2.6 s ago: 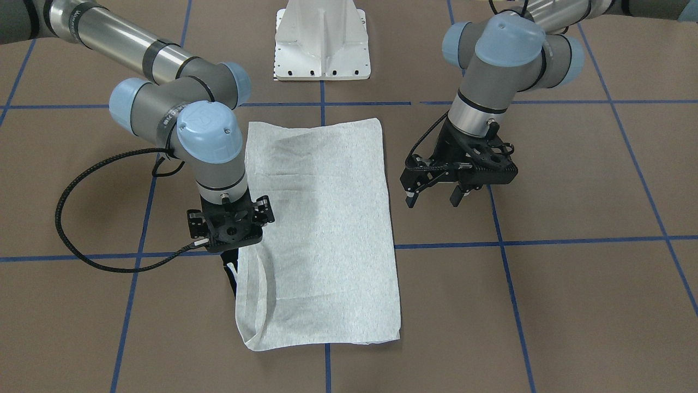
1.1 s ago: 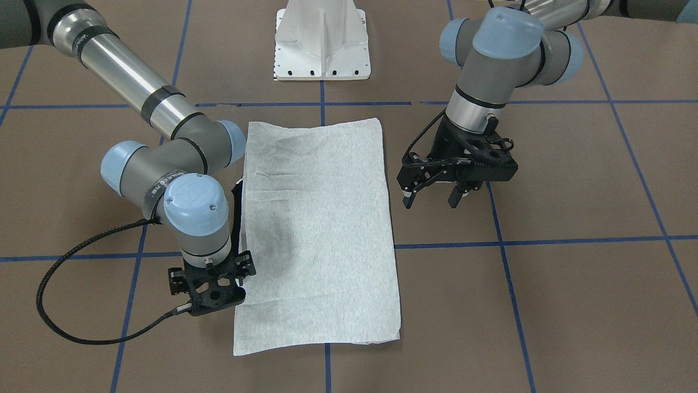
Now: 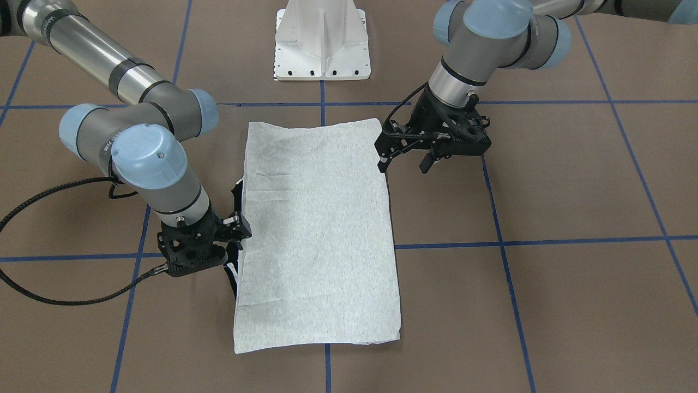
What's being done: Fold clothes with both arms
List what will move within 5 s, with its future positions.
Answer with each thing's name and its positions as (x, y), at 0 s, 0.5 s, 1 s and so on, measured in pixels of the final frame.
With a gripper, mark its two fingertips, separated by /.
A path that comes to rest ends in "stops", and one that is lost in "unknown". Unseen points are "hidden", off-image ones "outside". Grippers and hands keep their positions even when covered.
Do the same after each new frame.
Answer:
robot's left gripper: (421, 172)/(382, 171) (390, 125)/(360, 127) (381, 113)/(355, 119) (382, 119)/(358, 127) (379, 124)/(361, 129) (378, 129)/(366, 133) (376, 129)/(364, 133) (373, 128)/(363, 131) (371, 129)/(364, 131) stops
robot's right gripper: (240, 250)/(196, 263) (244, 196)/(202, 207) (244, 178)/(203, 188) (243, 179)/(202, 188) (243, 179)/(202, 188) (244, 178)/(204, 187) stops

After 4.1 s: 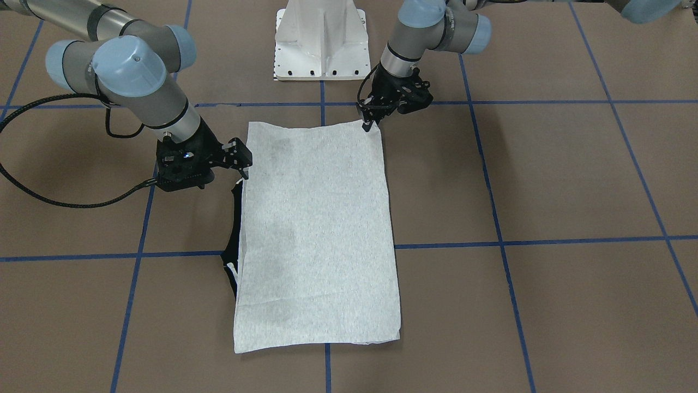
robot's right gripper: (246, 177)/(206, 186) (247, 176)/(207, 185) (250, 174)/(211, 182) (270, 164)/(233, 163) (286, 153)/(255, 142) (284, 146)/(255, 132) (281, 137)/(253, 121) (284, 131)/(255, 116) (281, 137)/(253, 121) stops

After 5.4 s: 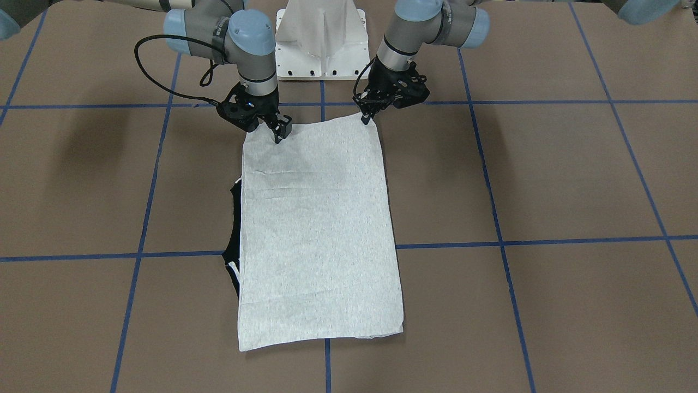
light grey shirt with black trim: (317, 233) (316, 228) (315, 224) (314, 220) (323, 169) (326, 143) (327, 128) (327, 114) (331, 129) (334, 148) (337, 160)
robot's left gripper: (365, 123)/(364, 123) (365, 123)/(364, 123) (365, 123)/(364, 123) (361, 113)/(360, 113) (352, 54)/(351, 54) (366, 8)/(364, 8) outside (374, 16)/(372, 16) (382, 53)/(381, 53) (381, 90)/(380, 90) (388, 115)/(387, 116)
robot's right gripper: (280, 141)/(255, 127) (275, 139)/(261, 131) (272, 134)/(269, 133) (273, 125)/(271, 124) (276, 91)/(273, 90) (276, 43)/(273, 42) (277, 21)/(274, 20) (279, 49)/(276, 48) (283, 89)/(280, 88) (293, 126)/(289, 125) (304, 149)/(300, 147)

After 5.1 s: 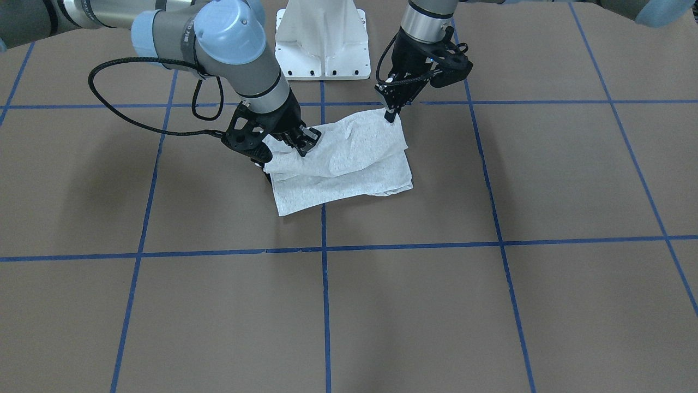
robot's left gripper: (390, 120)/(389, 121) (392, 132)/(390, 133) (437, 153)/(413, 166) (465, 161)/(436, 176) (467, 160)/(436, 175) (468, 160)/(437, 174) (466, 158)/(434, 172) (462, 155)/(430, 167) (506, 167)/(468, 175) (632, 175)/(584, 175) outside
robot's right gripper: (304, 152)/(301, 151) (307, 165)/(303, 163) (308, 181)/(278, 170) (315, 155)/(278, 144) (327, 122)/(290, 114) (326, 124)/(289, 118) (325, 125)/(288, 119) (318, 132)/(280, 127) (234, 181)/(190, 181) (84, 207)/(31, 213) outside

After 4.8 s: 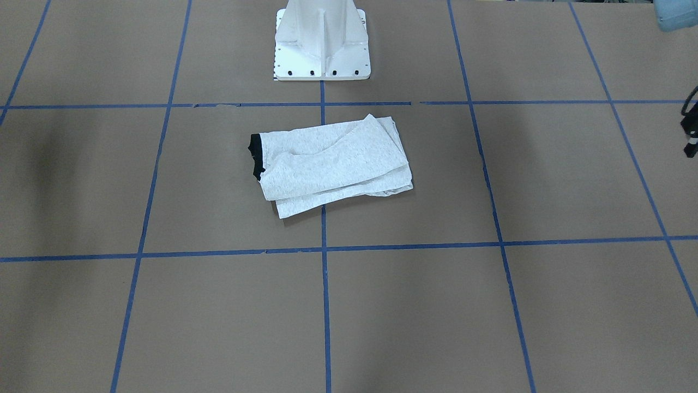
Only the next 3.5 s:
robot's left gripper: outside/(684, 156) outside outside outside outside outside outside outside

